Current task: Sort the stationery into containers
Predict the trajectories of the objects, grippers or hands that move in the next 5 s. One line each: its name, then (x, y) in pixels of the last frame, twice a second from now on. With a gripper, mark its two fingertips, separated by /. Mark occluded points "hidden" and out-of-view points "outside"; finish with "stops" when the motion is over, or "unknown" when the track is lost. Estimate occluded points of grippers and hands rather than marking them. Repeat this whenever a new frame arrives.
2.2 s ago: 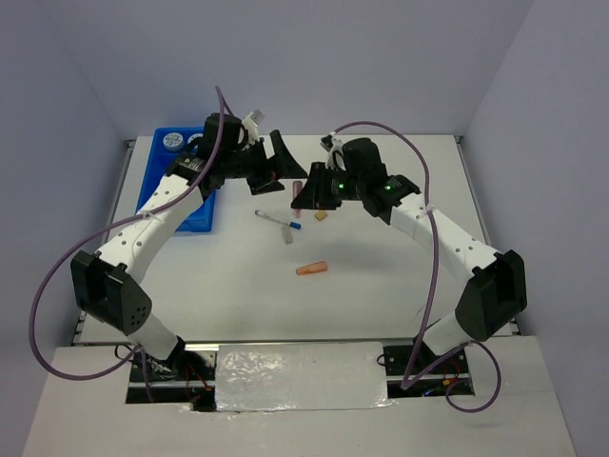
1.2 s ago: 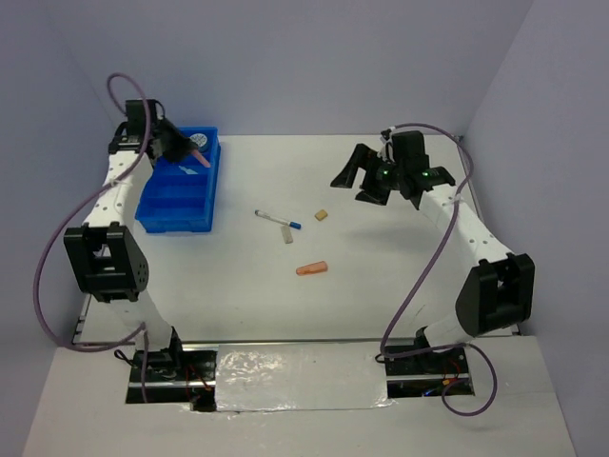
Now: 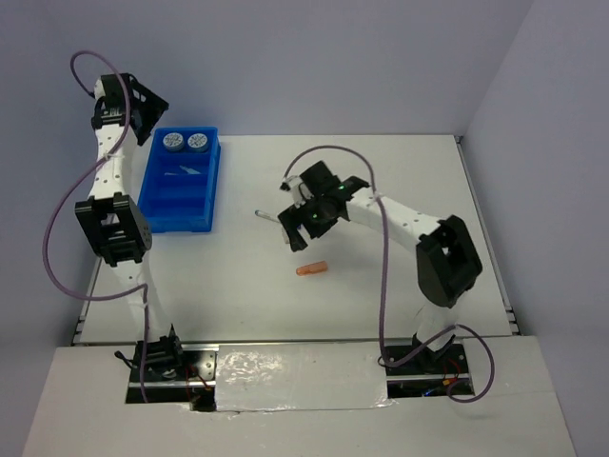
orange highlighter: (311, 268) (311, 268) (300, 263) (263, 225) (256, 212) (239, 194) (192, 171) (177, 162) (178, 167) hidden (178, 170)
robot's left gripper: (151, 134)/(167, 109) (154, 209)/(180, 189) (153, 208)/(181, 190) (231, 210)/(254, 193) (247, 203)/(257, 194) (250, 191)/(252, 189) (165, 161)/(166, 158) (165, 153)/(169, 142) (166, 165)/(177, 140) (179, 184)/(206, 166) (175, 208)/(204, 194)
robot's right gripper: (294, 248)/(315, 232) (307, 276)/(322, 256) (309, 270)/(313, 264) (259, 228)/(266, 224) (252, 210)/(259, 209) (245, 204)/(270, 202) (311, 183)/(337, 187) (317, 203)/(343, 204) (297, 197)/(322, 191) (286, 222)/(295, 215) (294, 231)/(302, 224)

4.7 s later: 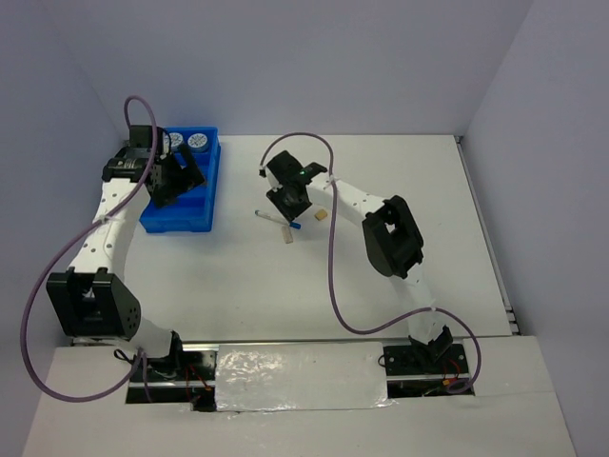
white marker with blue cap: (278, 220) (279, 218) (278, 201) (255, 157) (262, 161) (253, 168) (240, 163) (190, 168) (180, 174) (182, 182) (185, 189)
robot's left gripper: (178, 199)/(206, 184) (176, 209)/(205, 194) (199, 203)/(224, 189) (242, 182)/(256, 164) (243, 176)/(257, 158) (252, 161)/(261, 150) (255, 158)/(257, 155) (181, 163)/(182, 159) (169, 171)/(169, 167) (168, 182)/(171, 161) (170, 131)/(189, 108)
robot's right gripper: (289, 221)/(298, 213) (293, 230)/(299, 224) (294, 222)/(298, 220) (259, 183)/(262, 181) (262, 189)/(265, 189) (254, 199)/(257, 198) (254, 195)/(274, 198) (311, 198)/(332, 208) (317, 216)/(341, 223) (316, 210)/(341, 212) (324, 218)/(353, 222)

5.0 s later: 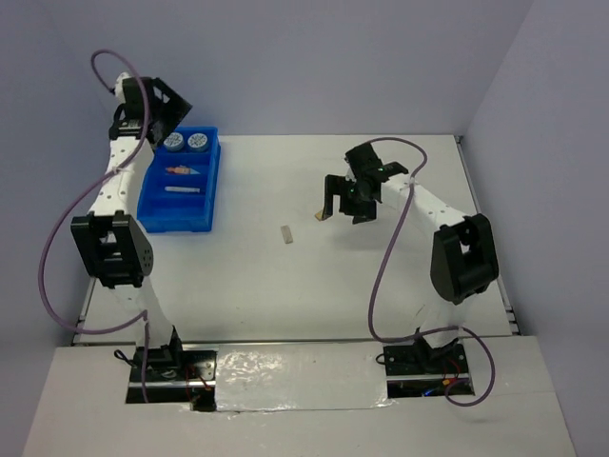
small yellow eraser: (321, 215) (321, 215) (322, 214) (325, 212) (308, 206) (285, 192) (274, 185) (272, 183) (272, 183) (273, 180) (273, 176)
robot's left gripper: (170, 131)/(190, 108) (218, 190)/(246, 179) (216, 196)/(245, 189) (221, 200)/(250, 193) (248, 188)/(270, 187) (247, 171)/(269, 189) (259, 164)/(279, 194) (259, 166)/(277, 191) (260, 164)/(280, 191) (261, 165)/(277, 185) (270, 177)/(271, 178)
robot's right gripper: (324, 218)/(353, 222) (301, 216)/(325, 211) (311, 221)/(332, 212) (326, 211)/(329, 210) (291, 191)/(294, 191) (272, 184)/(273, 187) (266, 187)/(267, 190) (266, 181)/(266, 184) (266, 181)/(266, 184) (269, 179)/(269, 182) (270, 174)/(270, 177)

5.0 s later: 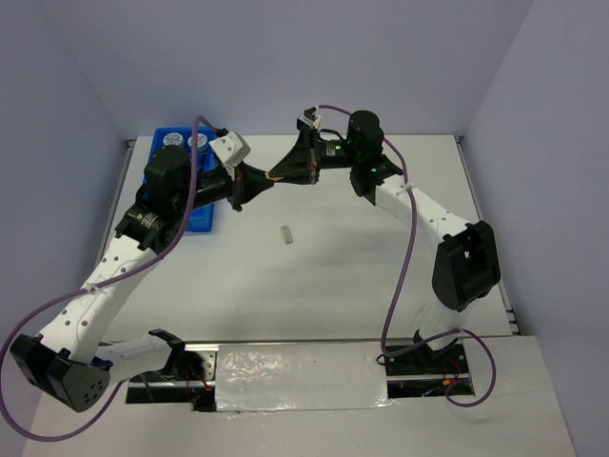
small yellow eraser: (273, 176) (270, 173) (248, 162) hidden hidden (174, 211) hidden hidden hidden hidden hidden
grey rectangular eraser: (286, 234) (286, 234) (286, 234) (286, 234) (286, 234) (286, 234) (286, 234) (286, 234) (285, 233) (219, 195) (181, 199)
robot's left gripper: (270, 177)/(271, 178) (268, 175)/(269, 176) (249, 167)/(249, 167) (175, 204)/(176, 204) (172, 212)/(176, 209) (162, 206)/(182, 191) (254, 196)/(281, 189) (270, 225)/(294, 220) (278, 238)/(289, 235) (217, 198)/(221, 194) (178, 209)/(181, 204)
robot's right gripper: (270, 174)/(270, 177) (271, 172)/(271, 176) (288, 153)/(289, 174) (315, 173)/(332, 189) (301, 205)/(323, 214) (302, 203)/(325, 211) (331, 188)/(357, 197) (344, 199)/(371, 207) (342, 205)/(368, 212) (341, 205)/(366, 212) (336, 208)/(361, 214)

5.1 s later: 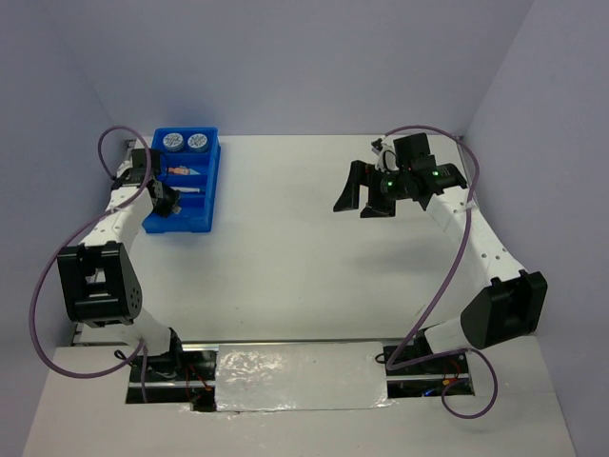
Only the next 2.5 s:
robot's left gripper: (172, 210)/(176, 205) (169, 215)/(181, 197) (165, 187)/(195, 172) (135, 253)/(170, 238) (125, 253)/(163, 239) (113, 250)/(152, 235)
robot's right gripper: (335, 209)/(360, 215) (334, 210)/(359, 215) (369, 188)/(403, 190) (439, 229)/(480, 237) (442, 242)/(483, 249) (443, 236)/(485, 244)

